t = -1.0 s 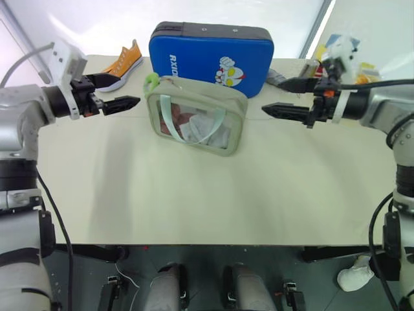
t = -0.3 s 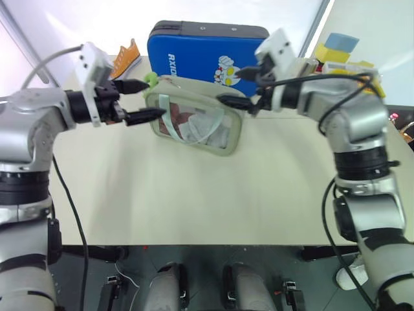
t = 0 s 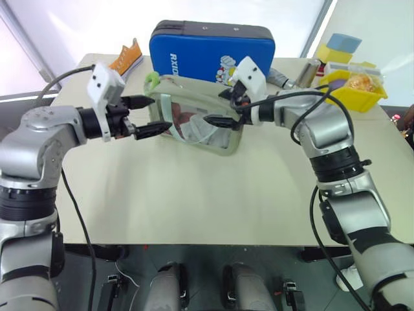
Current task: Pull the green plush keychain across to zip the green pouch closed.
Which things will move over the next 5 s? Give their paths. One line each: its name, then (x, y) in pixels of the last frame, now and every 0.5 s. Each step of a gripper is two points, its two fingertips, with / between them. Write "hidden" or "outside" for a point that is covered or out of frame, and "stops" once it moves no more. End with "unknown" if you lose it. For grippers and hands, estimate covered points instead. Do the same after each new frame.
green zippered pouch: (195, 115) (195, 116) (202, 134) (204, 136) (202, 139) (201, 139) (201, 139) (199, 137) stops
green plush keychain: (152, 83) (150, 83) (147, 110) (150, 111) (148, 114) (148, 112) (167, 104) (180, 111) (177, 107) (178, 104) (179, 100)
left gripper: (156, 100)/(173, 124) (148, 96)/(167, 119) (136, 91)/(157, 115) (119, 94)/(141, 113) (128, 96)/(148, 113) (144, 107)/(148, 112) (166, 95)/(168, 102) (170, 77)/(185, 107) (143, 102)/(158, 132) (150, 116)/(161, 133) (153, 122)/(158, 127)
right gripper: (218, 95)/(203, 118) (215, 102)/(210, 110) (230, 122)/(224, 130) (240, 117)/(236, 136) (237, 135)/(234, 143) (236, 135)/(232, 143) (235, 130)/(231, 137) (233, 129)/(229, 136) (230, 127)/(226, 134) (229, 105)/(222, 118) (226, 78)/(217, 98)

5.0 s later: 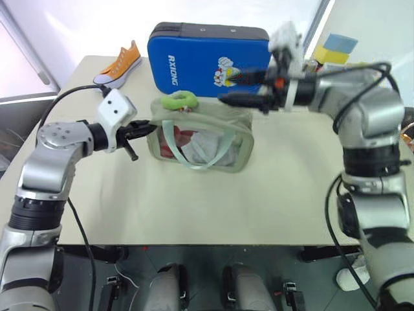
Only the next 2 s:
green plush keychain: (179, 100) (201, 92) (223, 83) (253, 100) (264, 145)
right gripper: (226, 78)/(217, 98) (232, 76)/(225, 89) (237, 73)/(234, 80) (257, 95)/(254, 99) (259, 143)/(257, 148)

